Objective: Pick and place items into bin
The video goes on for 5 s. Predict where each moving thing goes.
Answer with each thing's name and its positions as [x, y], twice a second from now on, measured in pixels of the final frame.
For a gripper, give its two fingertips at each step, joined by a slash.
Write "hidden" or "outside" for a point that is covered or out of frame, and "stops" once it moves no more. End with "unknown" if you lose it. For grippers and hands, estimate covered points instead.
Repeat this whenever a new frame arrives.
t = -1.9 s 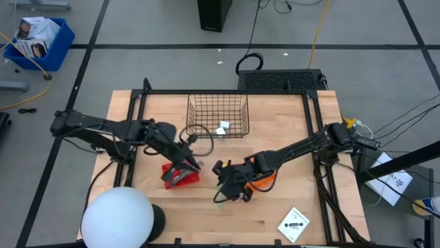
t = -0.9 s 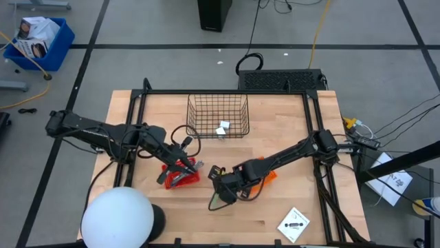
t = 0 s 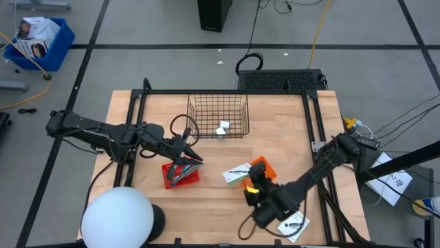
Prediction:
white box with green side: [237, 173] [254, 167] [255, 170] [259, 176] [256, 179] [253, 167] stops
orange plastic basket: [258, 173] [254, 175] [257, 182] [259, 184] [257, 183] [254, 168] stops
robot's left gripper: [203, 161]/[202, 163] [213, 164]/[212, 166] [215, 165]/[214, 167] [215, 165]/[214, 167] [215, 165]/[214, 167] [215, 166]/[214, 168] [214, 166]/[214, 168] [214, 166]/[213, 169] [217, 169]/[217, 171] stops
robot's right gripper: [249, 171]/[248, 171] [264, 168]/[264, 167] [263, 167]/[263, 166] [271, 177]/[271, 176] [266, 178]/[265, 177] [261, 169]/[261, 168] [262, 170]/[261, 166] [261, 175]/[260, 165] [251, 176]/[251, 167] [253, 169]/[253, 168] [255, 168]/[255, 168]

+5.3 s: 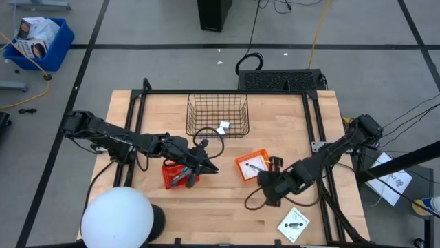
white printed box: [294, 225] [294, 225] [293, 225] [291, 227] [275, 216] [273, 214] [271, 212] [270, 212] [270, 213] [265, 219] [258, 219]
robot's right gripper: [262, 181]/[262, 181] [277, 205]/[277, 205] [289, 223]/[289, 223] [290, 220]/[290, 220] [274, 210]/[274, 210] [261, 211]/[261, 211] [263, 208]/[262, 203] [268, 202]/[264, 194] [270, 202]/[266, 195] [269, 203]/[265, 197] [268, 199]/[267, 198]

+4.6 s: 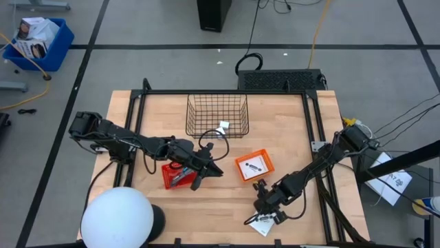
white printed box: [263, 220] [257, 219] [256, 215] [255, 205] [256, 185] [255, 166] stops
robot's left gripper: [224, 173]/[223, 175] [224, 173]/[223, 175] [224, 173]/[223, 175] [224, 173]/[223, 175] [224, 173]/[223, 175] [224, 173]/[223, 175] [224, 173]/[223, 175] [224, 170]/[224, 172] [218, 162]/[218, 164] [193, 144]/[192, 146] [174, 136]/[173, 138]
robot's right gripper: [269, 202]/[266, 198] [267, 199]/[267, 199] [262, 200]/[262, 200] [260, 199]/[260, 199] [263, 176]/[263, 176] [261, 154]/[261, 154] [261, 154]/[261, 154] [256, 157]/[256, 149] [256, 160]/[256, 152] [273, 165]/[271, 156] [285, 157]/[283, 148]

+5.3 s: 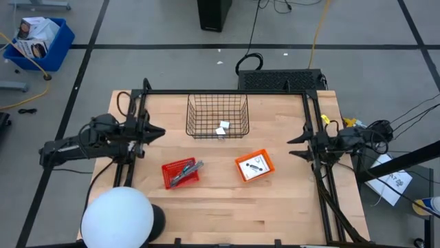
robot's left gripper: [167, 131]/[166, 133] [163, 132]/[163, 134] [172, 142]/[172, 144] [173, 141]/[173, 143] stops
robot's right gripper: [290, 151]/[289, 142] [286, 154]/[285, 146] [277, 156]/[277, 148] [273, 151]/[274, 144] stops

